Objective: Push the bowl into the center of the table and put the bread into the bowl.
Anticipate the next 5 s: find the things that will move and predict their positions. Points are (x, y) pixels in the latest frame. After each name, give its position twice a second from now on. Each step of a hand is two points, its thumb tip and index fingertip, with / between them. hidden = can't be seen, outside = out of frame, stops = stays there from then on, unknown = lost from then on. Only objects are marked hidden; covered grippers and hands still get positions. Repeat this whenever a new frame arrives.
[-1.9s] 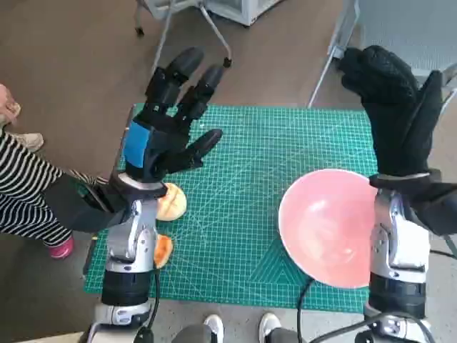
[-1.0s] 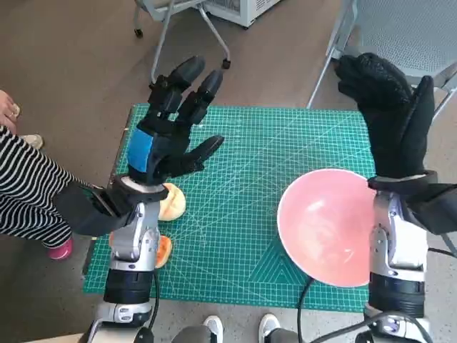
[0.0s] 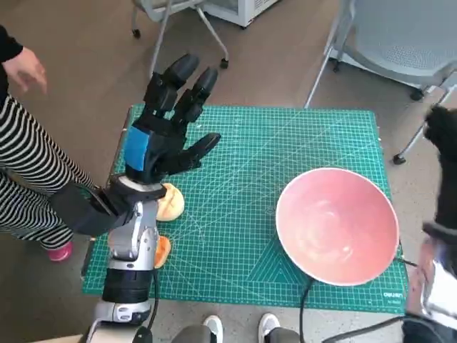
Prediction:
pink bowl: (338, 228) (338, 228) (337, 226) (324, 221) (298, 210) (278, 199) (264, 191) (259, 187) stops
left robot hand: (218, 136)/(195, 56) (213, 134)/(190, 57) (211, 136)/(190, 59) (207, 136)/(185, 58) (198, 136)/(175, 58) (192, 141)/(167, 63) (189, 143)/(162, 66) (187, 145)/(160, 68) (191, 147)/(166, 69) (196, 150)/(175, 71) (193, 159)/(179, 81)
right robot hand: (456, 136)/(437, 111) (456, 197)/(450, 167) (440, 206)/(415, 178) (417, 205)/(382, 179) (394, 183)/(359, 160) (379, 158)/(343, 138) (371, 139)/(334, 121) (382, 125)/(342, 105) (388, 120)/(339, 96) (393, 117)/(334, 89) (397, 115)/(331, 84)
bystander's human hand: (25, 90)/(46, 93) (41, 64)/(52, 63) (36, 59)/(44, 58) (31, 58)/(40, 60) (28, 62)/(41, 67) outside outside outside outside outside outside

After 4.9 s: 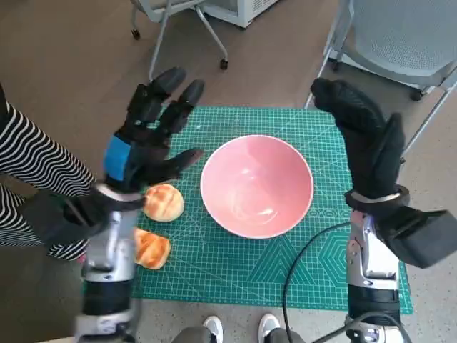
long ridged bread roll: (141, 244) (141, 244) (141, 244) (141, 244) (141, 244) (141, 244) (141, 244) (140, 244) (137, 247) (138, 245) (159, 218)
left robot hand: (200, 152)/(181, 71) (166, 188)/(171, 119) (132, 224)/(160, 167) (113, 252)/(157, 202) (118, 259)/(164, 212) (124, 265)/(166, 222) (127, 265)/(168, 227) (129, 264)/(167, 232) (128, 265)/(164, 238) (130, 262)/(164, 237) (151, 235)/(185, 208)
right robot hand: (396, 114)/(330, 84) (401, 118)/(334, 87) (405, 121)/(338, 90) (406, 123)/(340, 93) (404, 124)/(340, 94) (406, 127)/(342, 97) (407, 128)/(343, 98) (406, 129)/(343, 99) (405, 130)/(343, 100) (404, 133)/(343, 102) (405, 134)/(344, 102)

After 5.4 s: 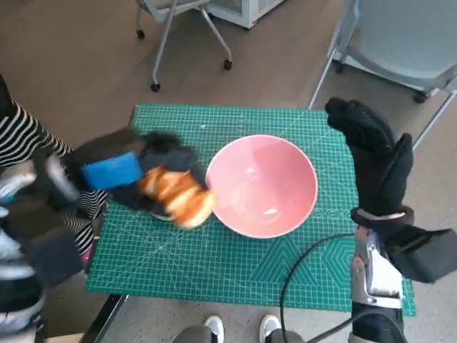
long ridged bread roll: (176, 196) (218, 178) (251, 166) (252, 175) (252, 186) (248, 199) (261, 188) (259, 188) (253, 194) (258, 186) (254, 191)
left robot hand: (167, 214)/(203, 185) (207, 196)/(244, 173) (240, 181)/(279, 160) (241, 174)/(288, 144) (235, 169)/(286, 128) (191, 171)/(238, 115) (144, 175)/(185, 112) (137, 195)/(173, 135) (151, 214)/(190, 157) (161, 218)/(196, 170) (166, 212)/(199, 177)
right robot hand: (406, 135)/(346, 103) (411, 139)/(350, 106) (415, 143)/(353, 110) (418, 145)/(356, 111) (420, 147)/(358, 112) (418, 147)/(357, 112) (412, 147)/(352, 114) (410, 146)/(349, 114) (405, 144)/(346, 114) (406, 144)/(346, 113) (408, 146)/(348, 115)

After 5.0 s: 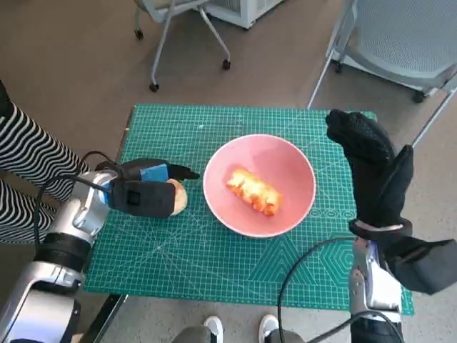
round bread bun: (167, 197) (159, 189) (157, 170) (168, 156) (198, 163) (228, 169) (246, 178) (245, 187) (245, 197) (244, 203) (244, 203)
left robot hand: (166, 212)/(199, 177) (162, 202)/(183, 183) (161, 184)/(179, 166) (171, 172)/(192, 150) (199, 178)/(227, 152) (226, 183)/(262, 153) (244, 183)/(283, 144) (246, 175)/(282, 120) (248, 167)/(281, 96) (242, 156)/(266, 72) (221, 141)/(229, 48)
right robot hand: (408, 146)/(348, 115) (413, 147)/(352, 115) (410, 146)/(350, 115) (409, 145)/(349, 114) (414, 145)/(353, 114) (419, 145)/(357, 114) (422, 143)/(360, 112) (422, 139)/(359, 108) (421, 134)/(358, 104) (423, 125)/(357, 94) (428, 107)/(358, 76)

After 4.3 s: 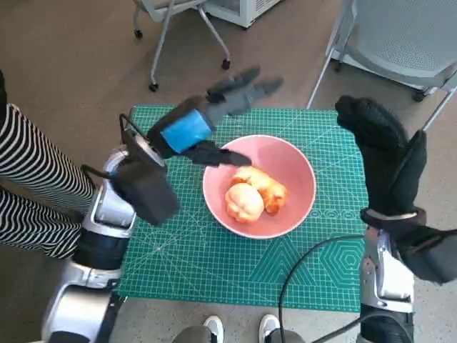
left robot hand: (250, 162)/(281, 82) (230, 147)/(244, 58) (209, 133)/(208, 33) (193, 122)/(181, 18) (198, 128)/(186, 22) (201, 129)/(188, 26) (210, 135)/(198, 30) (220, 142)/(209, 36) (228, 144)/(214, 39) (234, 137)/(216, 43) (237, 139)/(221, 47)
right robot hand: (421, 131)/(357, 101) (426, 114)/(358, 83) (431, 97)/(358, 65) (430, 85)/(356, 54) (426, 85)/(354, 55) (423, 85)/(353, 56) (424, 90)/(355, 61) (423, 92)/(355, 63) (419, 96)/(353, 68) (416, 101)/(352, 74) (416, 104)/(353, 76)

